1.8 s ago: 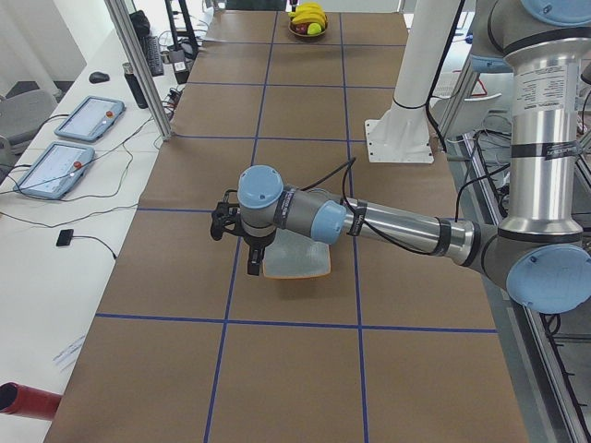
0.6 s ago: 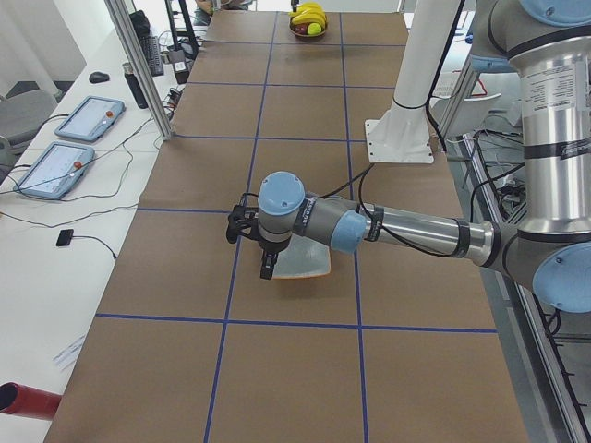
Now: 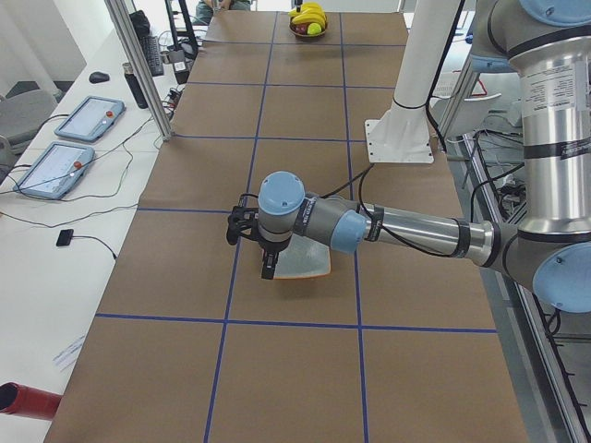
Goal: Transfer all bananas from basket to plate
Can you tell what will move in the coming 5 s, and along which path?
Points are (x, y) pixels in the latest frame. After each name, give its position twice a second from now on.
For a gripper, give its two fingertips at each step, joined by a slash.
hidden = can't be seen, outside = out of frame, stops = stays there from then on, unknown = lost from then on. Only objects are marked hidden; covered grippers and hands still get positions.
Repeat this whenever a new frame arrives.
yellow banana: (308, 10) (308, 10) (308, 10) (308, 10) (308, 10) (308, 11) (308, 11) (306, 12) (300, 13) (293, 14) (288, 23)
robot's left gripper: (267, 272)/(273, 242) (270, 274)/(274, 243) (270, 276)/(275, 245) (270, 275)/(275, 244) (270, 275)/(275, 243) (269, 274)/(274, 242) (269, 270)/(274, 239) (269, 268)/(273, 236) (269, 264)/(273, 233) (268, 261)/(272, 230) (253, 234)/(259, 205)
robot's right gripper: (299, 11)/(297, 4) (300, 10)/outside (293, 14)/(293, 4) (294, 18)/(294, 8) (296, 22)/(295, 12) (299, 23)/(298, 13) (300, 22)/(299, 16) (300, 22)/(299, 17) (296, 13)/(295, 9) (289, 10)/(289, 6) (273, 20)/(274, 17)

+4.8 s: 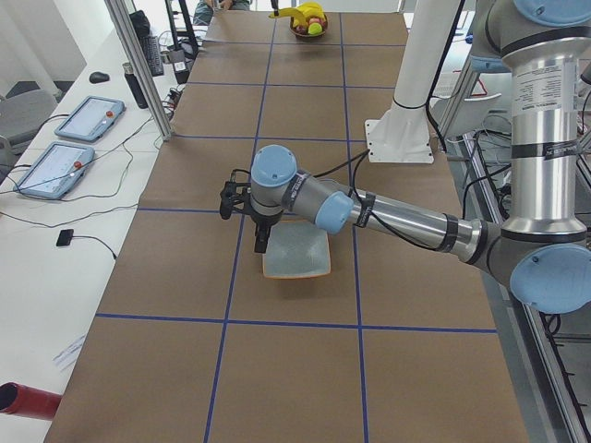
yellow banana: (289, 15) (286, 39) (283, 62) (285, 79) (287, 96) (287, 101) (286, 103) (285, 105) (285, 106) (284, 116) (275, 167)
robot's left gripper: (260, 248)/(265, 218) (243, 208)/(251, 182) (248, 171)/(255, 148) (261, 144)/(268, 121) (272, 129)/(282, 107) (284, 117)/(295, 96) (288, 114)/(299, 93) (289, 115)/(300, 95) (292, 114)/(300, 98) (294, 114)/(299, 104) (286, 153)/(288, 143)
robot's right gripper: (278, 14)/(279, 11) (269, 34)/(270, 31) (270, 60)/(271, 58) (273, 81)/(273, 79) (273, 97)/(273, 95) (271, 103)/(272, 102) (271, 104)/(272, 103) (271, 103)/(272, 103) (270, 103)/(272, 102) (270, 101)/(272, 100) (265, 84)/(269, 84)

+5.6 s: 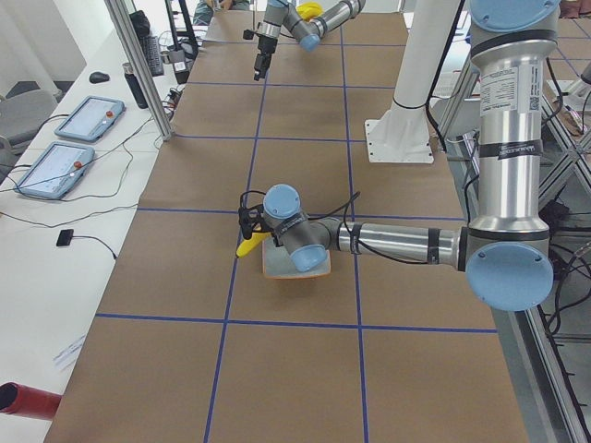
yellow banana: (263, 234) (277, 244) (287, 251) (288, 249) (289, 248) stops
robot's left gripper: (275, 234)/(273, 222) (293, 248)/(291, 237) (300, 254)/(298, 243) (295, 246)/(291, 220) (279, 221)/(277, 194) (271, 210)/(270, 183) (269, 208)/(268, 181) stops
robot's right gripper: (257, 80)/(263, 77) (257, 81)/(263, 78) (258, 82)/(264, 79) (259, 81)/(265, 79) (264, 69)/(269, 65) (277, 40)/(280, 33) (302, 15)/(305, 6) (315, 6)/outside (315, 9)/(320, 0) (314, 12)/(319, 3) (313, 15)/(317, 7)

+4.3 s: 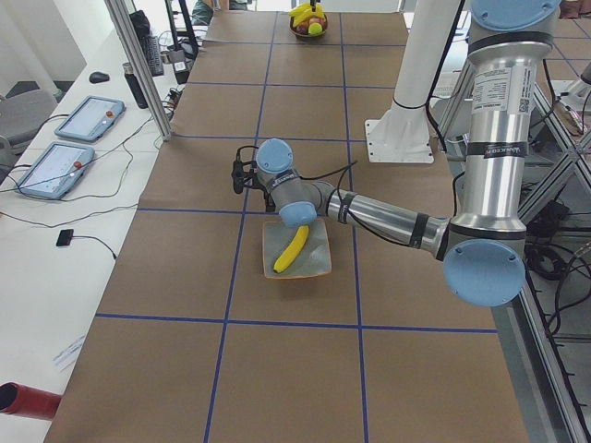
yellow banana: (309, 14) (309, 15) (309, 15) (307, 15) (305, 13) (295, 16) (270, 30) (249, 45) (257, 56) (264, 67) (272, 77)
robot's left gripper: (268, 205)/(268, 178) (269, 206)/(268, 179) (269, 205)/(269, 177) (270, 204)/(269, 176) (270, 204)/(269, 177) (267, 203)/(266, 176) (242, 190)/(242, 164) (233, 167)/(233, 143) (240, 138)/(238, 114) (251, 117)/(245, 92) (258, 100)/(252, 76)
robot's right gripper: (315, 10)/(319, 2) (314, 14)/(318, 6) (312, 15)/(316, 9) (312, 16)/(314, 12) (310, 13)/(312, 10) (301, 9)/(303, 6) (273, 19)/(276, 16) (254, 46)/(258, 43) (259, 67)/(264, 67) (268, 73)/(273, 76) (278, 72)/(282, 78)

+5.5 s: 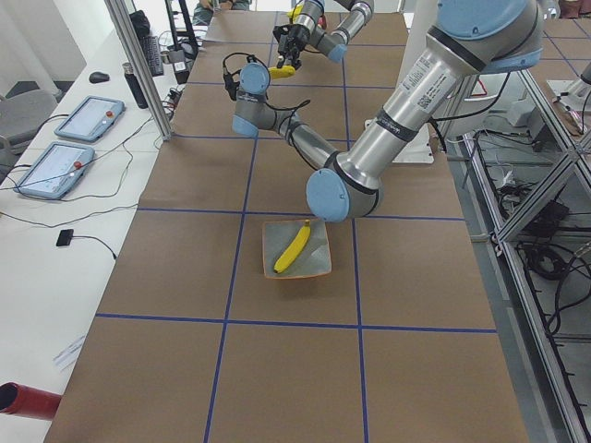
yellow banana: (274, 73) (274, 72) (274, 71) (273, 72) (272, 78) (270, 98) (264, 146) (273, 191) (269, 235) (270, 244) (282, 244)
robot's left gripper: (263, 91)/(255, 66) (269, 87)/(261, 62) (271, 84)/(264, 62) (274, 78)/(269, 64) (276, 77)/(272, 66) (269, 103)/(266, 92) (262, 154)/(257, 144) (276, 202)/(271, 191) (272, 243)/(267, 232) (270, 255)/(265, 244) (286, 254)/(279, 245)
robot's right gripper: (279, 67)/(284, 75) (281, 66)/(286, 74) (281, 65)/(286, 74) (281, 64)/(285, 73) (280, 55)/(289, 73) (282, 56)/(290, 72) (276, 64)/(282, 74) (266, 67)/(271, 71) (264, 65)/(267, 68) stops

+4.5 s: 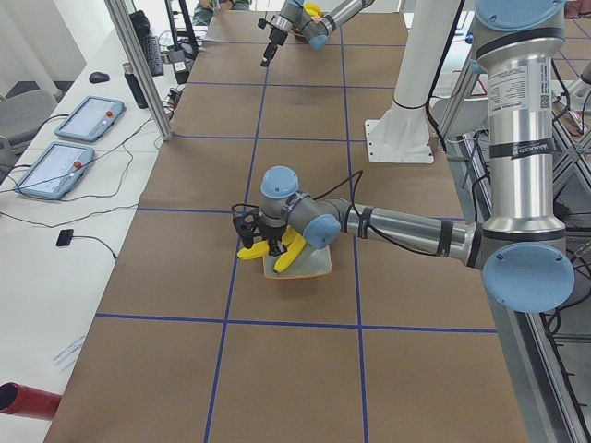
yellow banana: (270, 245) (283, 244) (296, 244) (305, 245) (307, 248) (302, 250) stops
robot's left gripper: (271, 254)/(266, 243) (288, 255)/(280, 246) (304, 251)/(294, 245) (311, 254)/(300, 249) (312, 258)/(302, 253) (313, 258)/(298, 251) (314, 249)/(292, 237) (295, 215)/(276, 200) (280, 184)/(266, 166) (273, 174)/(260, 155) (270, 169)/(258, 150)
robot's right gripper: (263, 66)/(266, 66) (264, 69)/(266, 67) (264, 69)/(266, 67) (264, 69)/(266, 67) (263, 69)/(266, 67) (263, 67)/(265, 66) (259, 62)/(262, 60) (259, 45)/(262, 41) (270, 24)/(272, 17) (284, 6)/(287, 0) outside

